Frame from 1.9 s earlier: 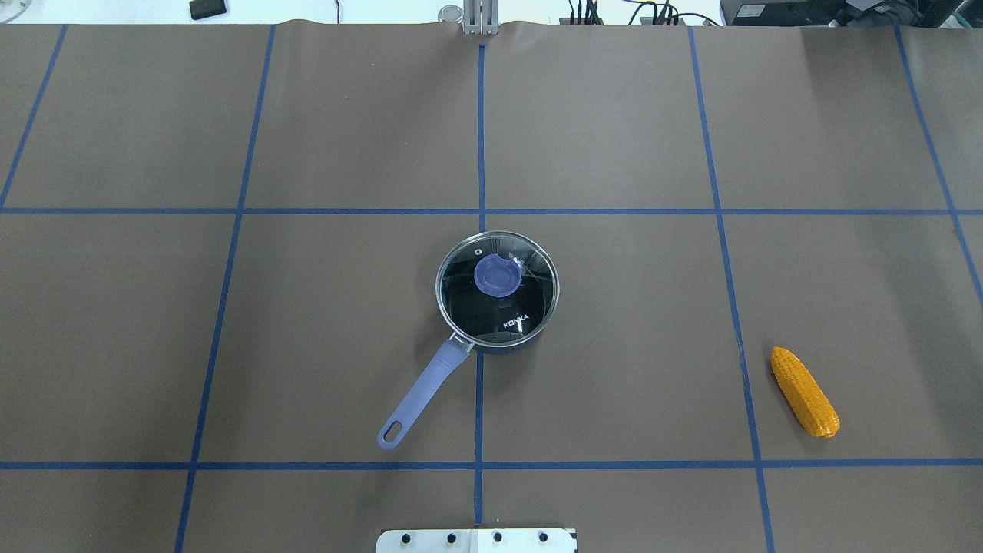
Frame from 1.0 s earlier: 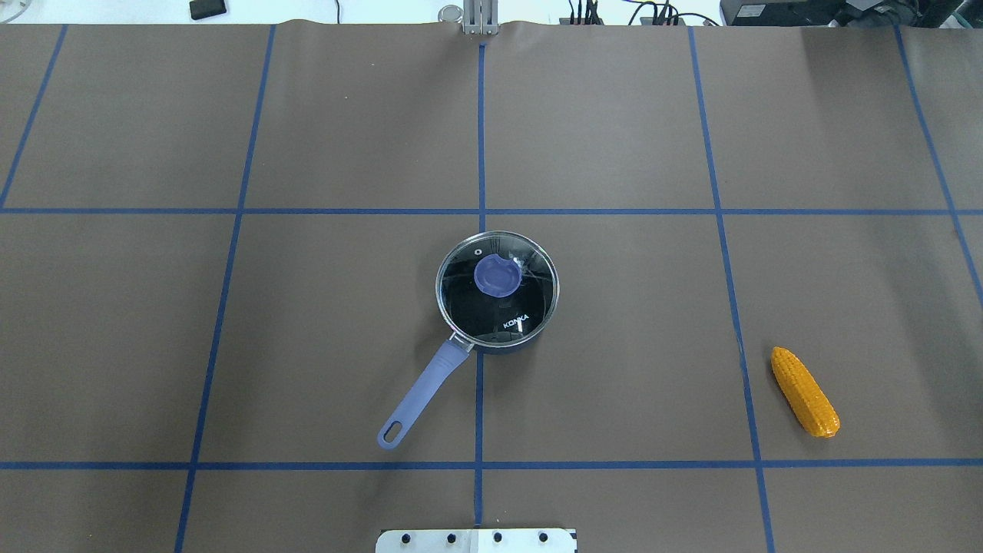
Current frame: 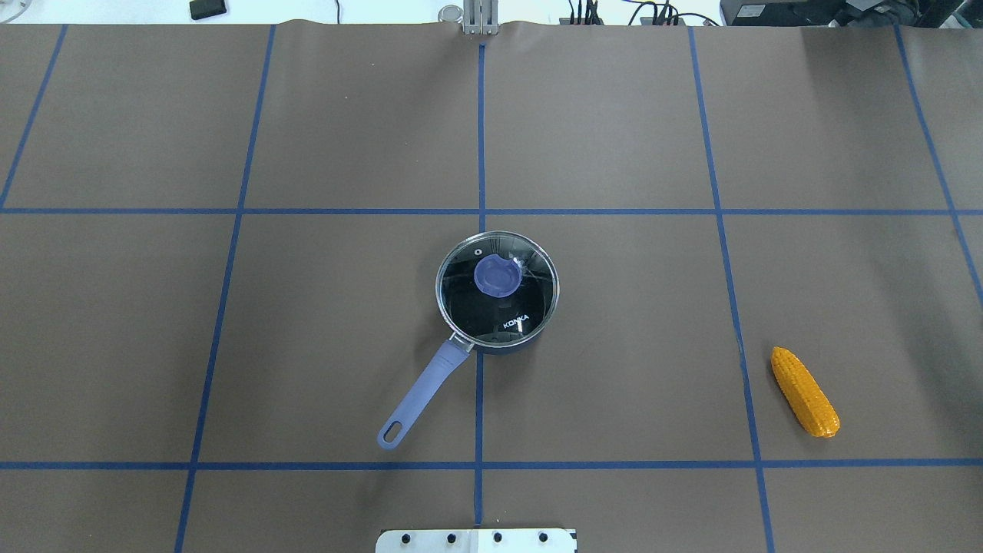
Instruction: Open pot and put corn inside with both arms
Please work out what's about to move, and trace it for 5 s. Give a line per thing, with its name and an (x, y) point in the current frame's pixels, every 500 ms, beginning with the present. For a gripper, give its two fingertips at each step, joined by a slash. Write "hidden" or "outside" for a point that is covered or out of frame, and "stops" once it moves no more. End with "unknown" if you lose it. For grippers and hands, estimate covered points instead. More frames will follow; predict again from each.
glass lid with blue knob: (496, 287) (496, 287) (496, 287) (496, 287) (496, 287) (496, 287) (496, 287) (495, 286) (497, 284) (445, 268) (303, 241)
robot's left gripper: outside outside/(20, 137) (186, 161)/(248, 174) (365, 220)/(434, 224) (449, 254)/(515, 254) (470, 273)/(536, 275) (470, 275)/(534, 278) (470, 269)/(529, 272) (481, 267)/(526, 269) (451, 250)/(498, 255) (289, 213)/(332, 229)

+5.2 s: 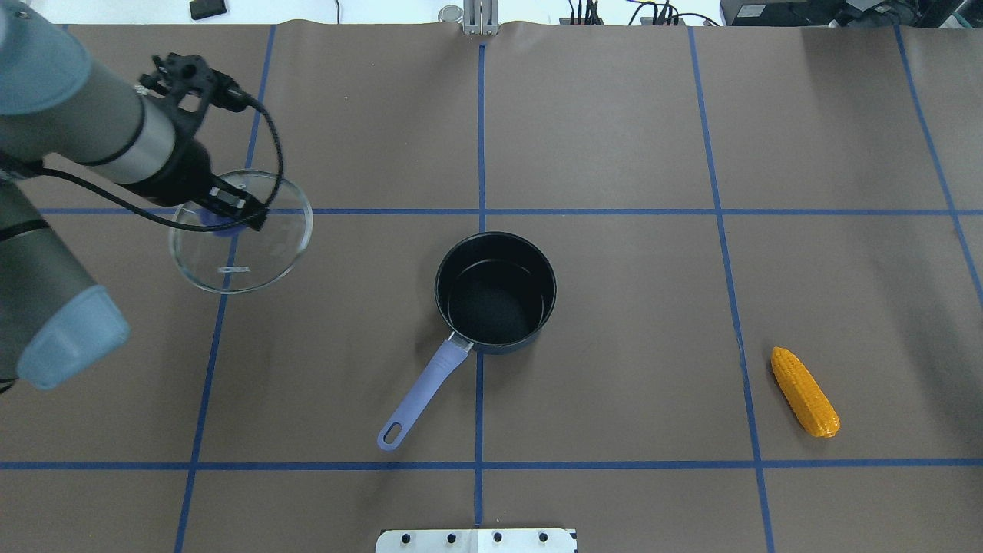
glass lid with blue knob: (241, 232) (101, 263) (58, 293) (53, 305) stops
robot's left gripper: (226, 204)/(266, 223) (81, 233)/(112, 258) (46, 269)/(72, 294) (41, 282)/(65, 306) (44, 282)/(68, 306) (39, 272)/(72, 306) outside outside outside stops
robot's right gripper: outside outside outside outside outside outside outside (928, 181)/outside (851, 250)/(911, 243) (796, 328)/(854, 312) (780, 374)/(836, 355)

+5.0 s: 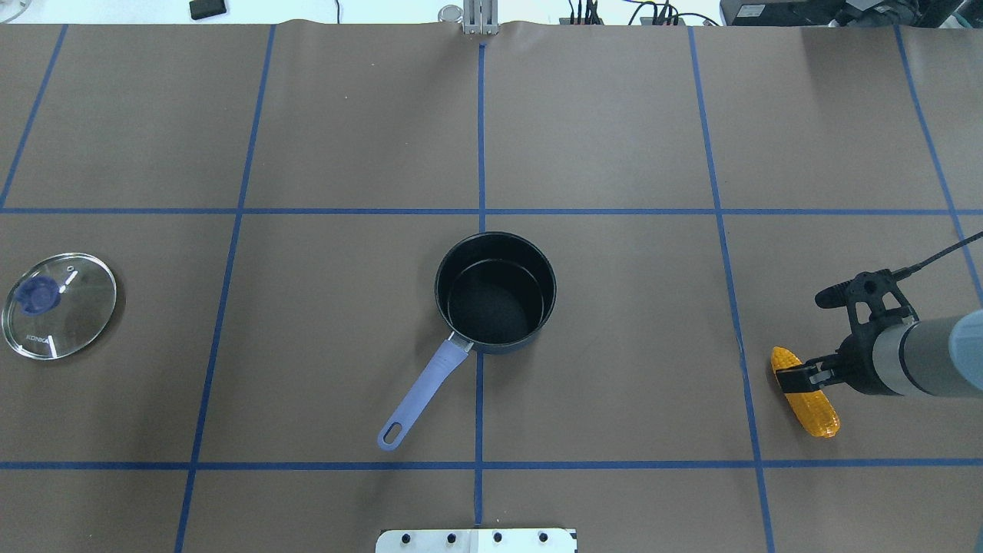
yellow corn cob: (805, 392) (805, 392) (773, 371) (739, 348) (685, 324) (610, 296) (535, 269) (492, 285) (490, 307) stops
robot's right gripper: (781, 376)/(836, 357) (783, 397)/(829, 378) (780, 394)/(801, 385) (739, 373)/(759, 364) (660, 309)/(680, 303) (561, 262)/(583, 259) (487, 243)/(510, 244) (476, 260)/(508, 260) (499, 203)/(557, 208) (623, 119)/(679, 116) (772, 86)/(829, 74)

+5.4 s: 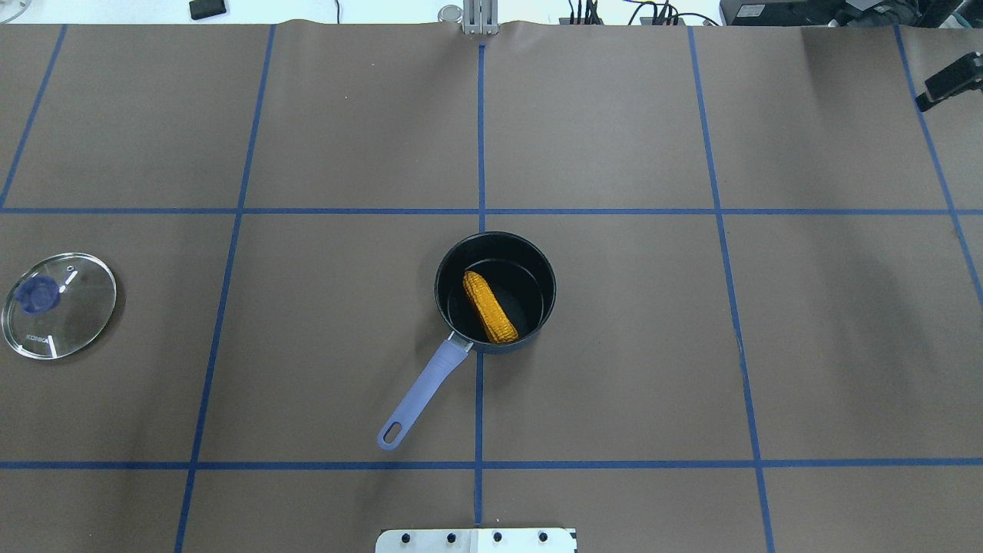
robot's right gripper: (923, 107)/(980, 92) outside outside outside outside outside outside stops

